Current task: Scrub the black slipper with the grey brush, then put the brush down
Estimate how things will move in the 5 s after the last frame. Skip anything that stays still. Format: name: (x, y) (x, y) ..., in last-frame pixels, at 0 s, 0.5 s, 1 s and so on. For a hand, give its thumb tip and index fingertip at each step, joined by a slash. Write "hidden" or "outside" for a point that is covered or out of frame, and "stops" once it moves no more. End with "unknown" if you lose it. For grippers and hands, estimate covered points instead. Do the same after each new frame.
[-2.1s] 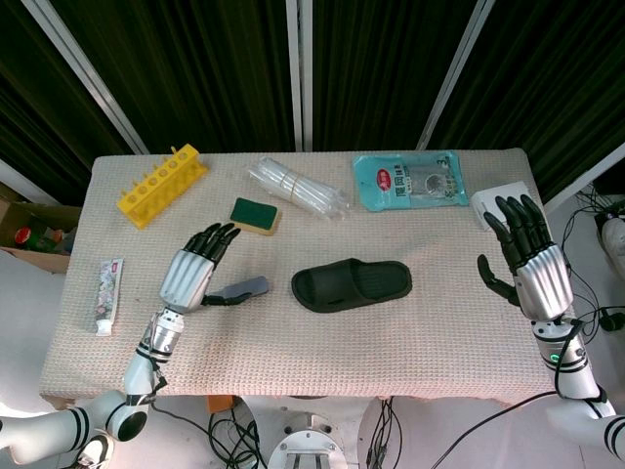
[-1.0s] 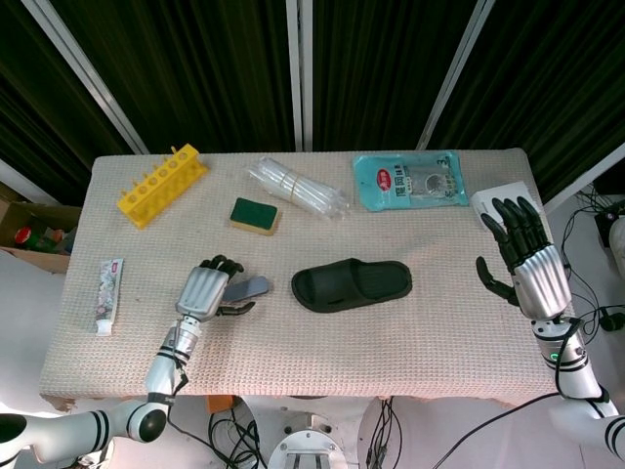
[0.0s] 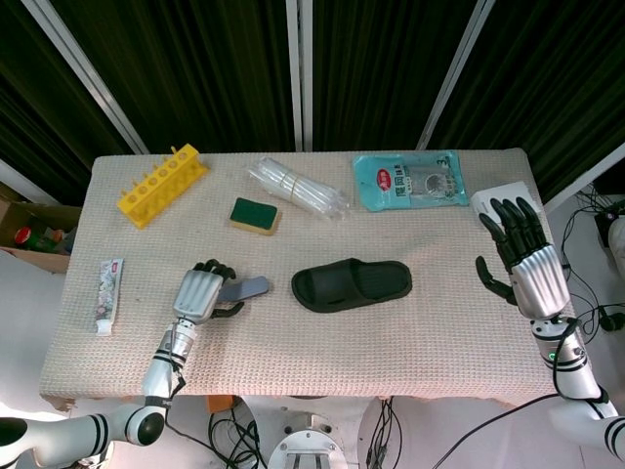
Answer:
grey brush: (227, 294) (227, 294) (226, 294) (225, 293) (222, 291) (223, 286) (227, 284) (230, 282) (216, 265) (218, 266) (230, 263)
left robot hand: (243, 303)/(234, 278) (240, 301)/(231, 281) (240, 301)/(231, 282) (240, 300)/(232, 283) (237, 300)/(233, 283) (237, 299)/(235, 281) (241, 297)/(239, 279) (245, 293)/(242, 276) (230, 276)/(228, 258) (234, 275)/(230, 257) (245, 272)/(242, 254)
right robot hand: (479, 257)/(481, 214) (479, 256)/(479, 213) (478, 256)/(478, 213) (479, 256)/(478, 213) (480, 256)/(479, 213) (480, 256)/(478, 213) (480, 256)/(478, 213) (478, 256)/(477, 213) (463, 271)/(446, 232) (443, 298)/(418, 268) (420, 303)/(396, 280)

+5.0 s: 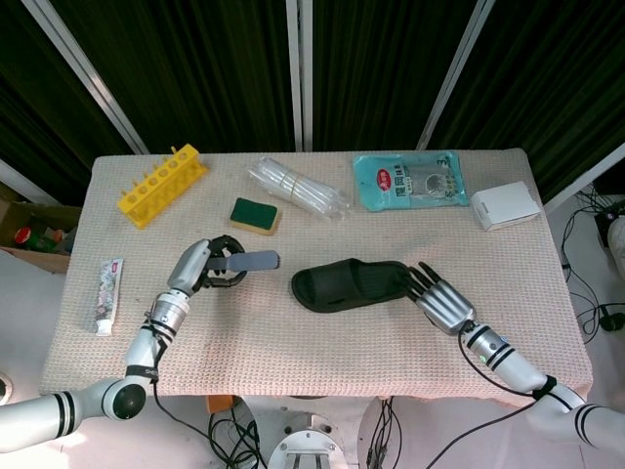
grey brush: (230, 263) (251, 262) (273, 265) (290, 270) (303, 272) (312, 272) (303, 272) (287, 270) (303, 270) (307, 271) (290, 271)
left robot hand: (245, 272)/(242, 254) (267, 272)/(265, 254) (289, 276)/(287, 257) (304, 282)/(304, 262) (315, 286)/(318, 263) (319, 288)/(327, 263) (311, 287)/(318, 264) (298, 284)/(302, 263) (314, 285)/(318, 263) (315, 286)/(322, 263) (301, 285)/(305, 263)

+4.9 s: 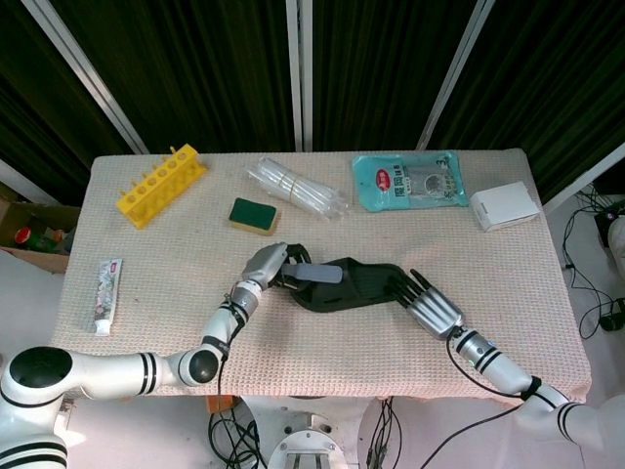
grey brush: (294, 271) (278, 273) (296, 275) (306, 272) (259, 260) (197, 266) (196, 282) (197, 288) stops
left robot hand: (306, 284)/(310, 263) (289, 286)/(293, 265) (307, 289)/(311, 267) (316, 286)/(319, 264) (273, 272)/(272, 252) (212, 276)/(210, 257) (211, 293)/(209, 273) (212, 298)/(210, 279) (209, 296)/(213, 270) (207, 294)/(213, 266) (190, 290)/(183, 244)
right robot hand: (410, 306)/(387, 284) (409, 307)/(386, 285) (409, 307)/(386, 285) (409, 307)/(386, 285) (409, 307)/(386, 285) (430, 304)/(400, 273) (472, 273)/(446, 231) (477, 270)/(452, 228) (480, 268)/(457, 226) (481, 266)/(458, 224) (498, 273)/(478, 230)
human hand: outside outside outside outside (40, 244)/(49, 243) (22, 294)/(32, 291) outside outside outside outside outside

